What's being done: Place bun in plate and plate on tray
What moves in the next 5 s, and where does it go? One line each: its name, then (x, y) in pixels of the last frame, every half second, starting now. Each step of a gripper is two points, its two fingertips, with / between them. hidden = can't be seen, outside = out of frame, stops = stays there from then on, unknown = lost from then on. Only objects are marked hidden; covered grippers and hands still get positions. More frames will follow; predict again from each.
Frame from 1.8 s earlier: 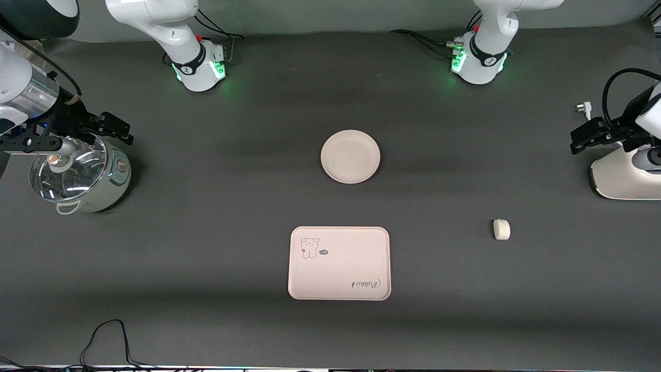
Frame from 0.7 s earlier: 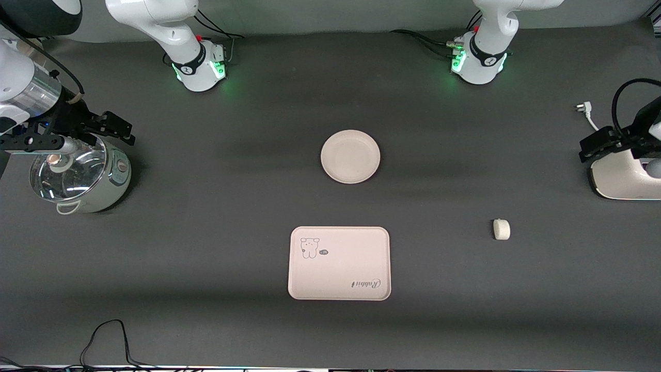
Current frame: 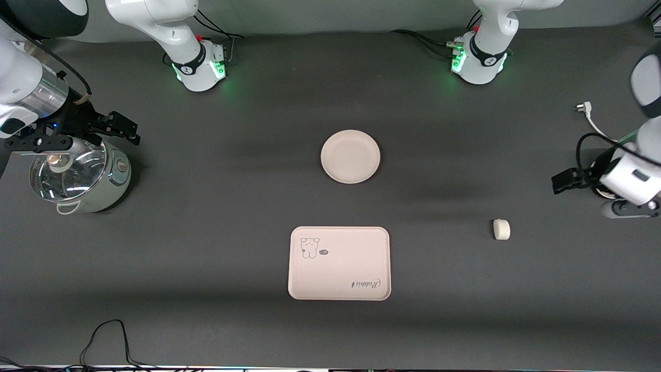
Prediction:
small white bun: (502, 229) (502, 229) (502, 229) (502, 229) (502, 229) (508, 227) (543, 192) (535, 144) (470, 136) hidden hidden
robot's left gripper: (556, 191)/(597, 188) (525, 213)/(559, 211) (504, 224)/(534, 223) (489, 229)/(516, 227) (491, 237)/(512, 235) (501, 237)/(510, 236) (542, 207)/(553, 207) (561, 148)/(574, 148) (410, 152)/(422, 151) (353, 164)/(363, 162) (347, 161)/(357, 159)
robot's right gripper: (102, 143)/(138, 142) (102, 143)/(138, 142) (106, 145)/(141, 144) (115, 144)/(150, 143) (116, 146)/(151, 145) (128, 150)/(163, 149) (123, 151)/(158, 151) (125, 155)/(159, 155) (129, 156)/(163, 157) (140, 157)/(173, 156) (151, 160)/(184, 158)

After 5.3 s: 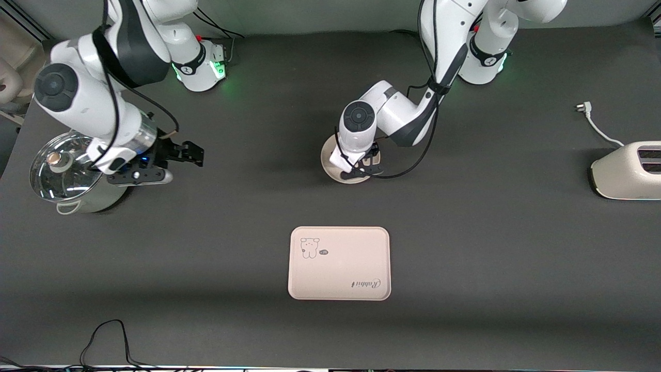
small white bun: hidden (354, 157) (354, 157) (354, 157) (355, 157) (358, 161) (368, 172) (372, 198) (356, 239) (352, 259) (353, 264)
round cream plate: (350, 156) (350, 156) (350, 156) (350, 156) (351, 156) (354, 160) (363, 170) (364, 194) (347, 235) (344, 255) (345, 260)
robot's left gripper: (344, 162)/(363, 158) (382, 177)/(413, 169) (511, 208)/(549, 198) (565, 197)/(605, 188) (581, 188)/(622, 178) (595, 180)/(638, 170) (608, 175)/(653, 163) (592, 179)/(633, 168) stops
robot's right gripper: (167, 166)/(200, 163) (219, 167)/(250, 163) (285, 164)/(314, 162) (311, 166)/(337, 164) (315, 167)/(333, 166) (325, 167)/(328, 166) (330, 172)/(332, 172) (337, 189)/(338, 189) (310, 238)/(312, 238) (312, 259)/(314, 259) (312, 261)/(318, 261)

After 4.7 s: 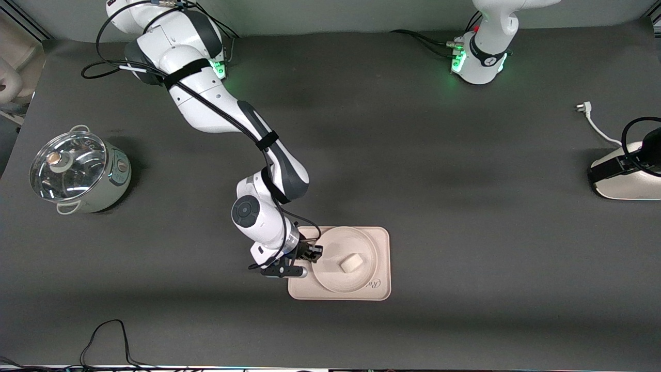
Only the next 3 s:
robot's right gripper: (313, 260)/(314, 260) (311, 261)/(323, 261) (274, 261)/(304, 260) (193, 239)/(226, 240) (102, 188)/(135, 191) (100, 164)/(136, 166) (105, 162)/(141, 163)

